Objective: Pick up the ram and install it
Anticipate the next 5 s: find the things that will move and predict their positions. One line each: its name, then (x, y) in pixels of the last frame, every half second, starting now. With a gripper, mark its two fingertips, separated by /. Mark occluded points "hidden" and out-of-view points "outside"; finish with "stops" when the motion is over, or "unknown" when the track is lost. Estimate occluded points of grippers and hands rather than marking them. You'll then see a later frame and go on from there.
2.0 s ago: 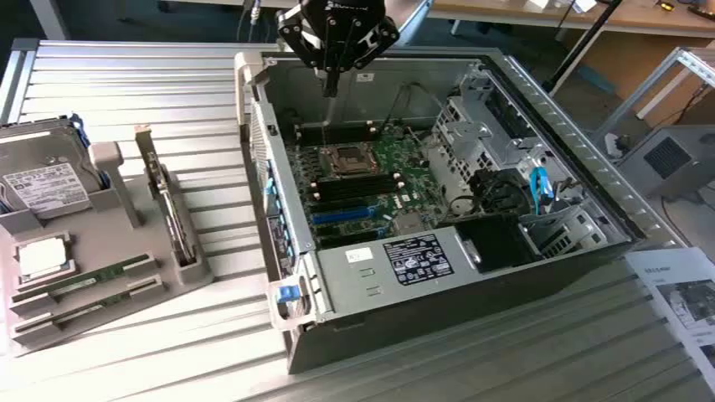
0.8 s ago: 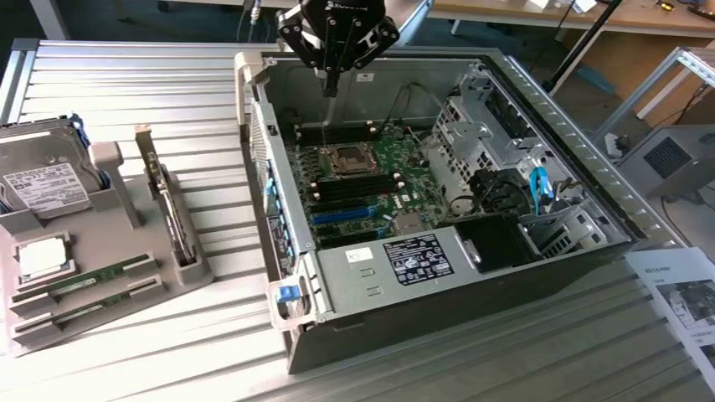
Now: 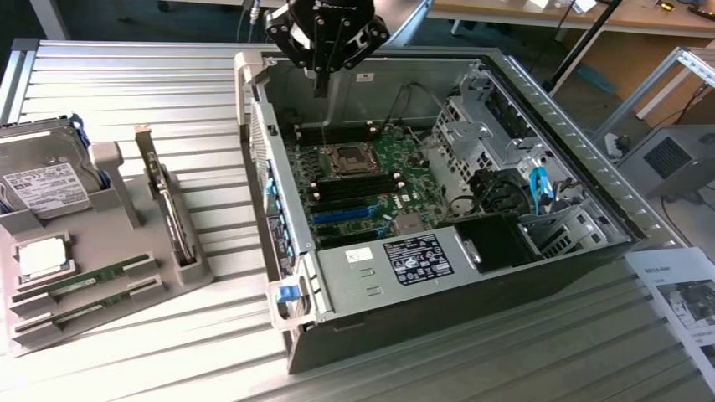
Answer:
gripper: (321, 96)/(320, 96) (312, 96)/(311, 96) (303, 97)/(303, 97) (295, 98)/(294, 98) (286, 98)/(285, 98) (274, 99)/(273, 99) (262, 100)/(262, 100) (251, 101)/(251, 101) (242, 102)/(241, 102) (232, 103)/(231, 103) (222, 104)/(222, 104)

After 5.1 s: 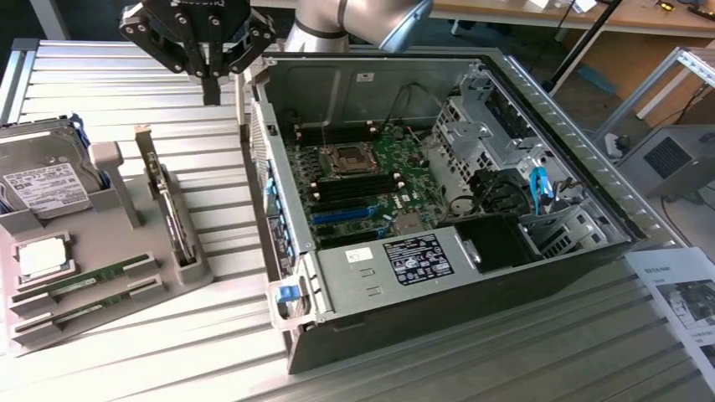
gripper: (220, 105)/(219, 105) (206, 106)/(205, 106) (189, 108)/(188, 108) (175, 109)/(174, 109) (163, 110)/(162, 110) (150, 112)/(150, 112) (137, 113)/(136, 113) (124, 114)/(123, 114) (110, 116)/(109, 116) (97, 117)/(96, 117) (87, 118)/(86, 118)

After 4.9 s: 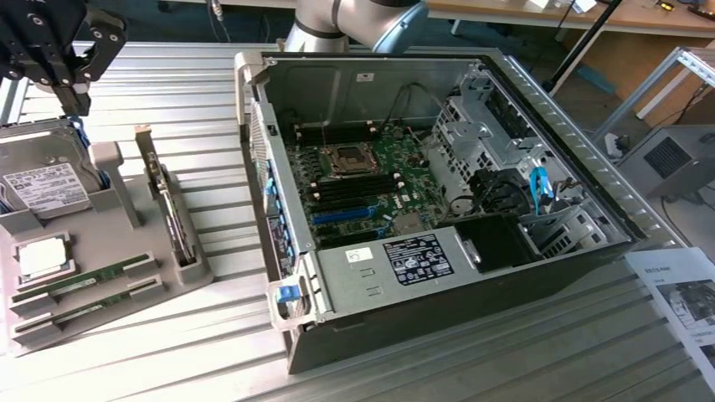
gripper: (87, 118)/(86, 118) (87, 118)/(86, 118) (87, 118)/(86, 118) (87, 118)/(86, 118) (79, 119)/(78, 119) (77, 119)/(76, 119) (77, 120)/(76, 120) (76, 121)/(75, 121) (76, 124)/(75, 124) (74, 130)/(73, 130) (71, 135)/(70, 135)

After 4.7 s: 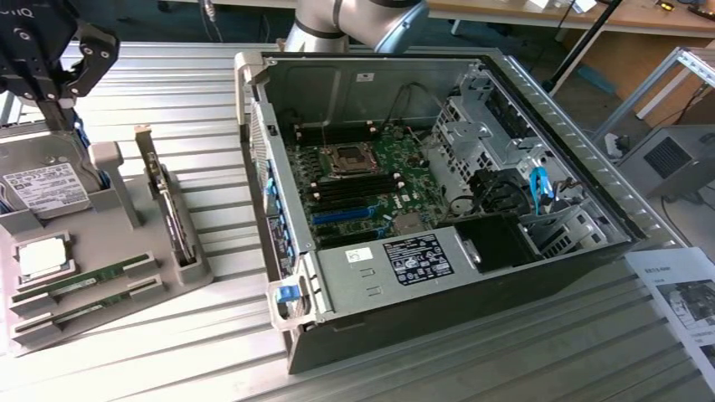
gripper: (73, 132)/(72, 132) (70, 136)/(70, 136) (70, 137)/(69, 137) (68, 137)/(67, 137) (66, 138)/(65, 138) (66, 138)/(65, 138) (64, 141)/(64, 141) stops

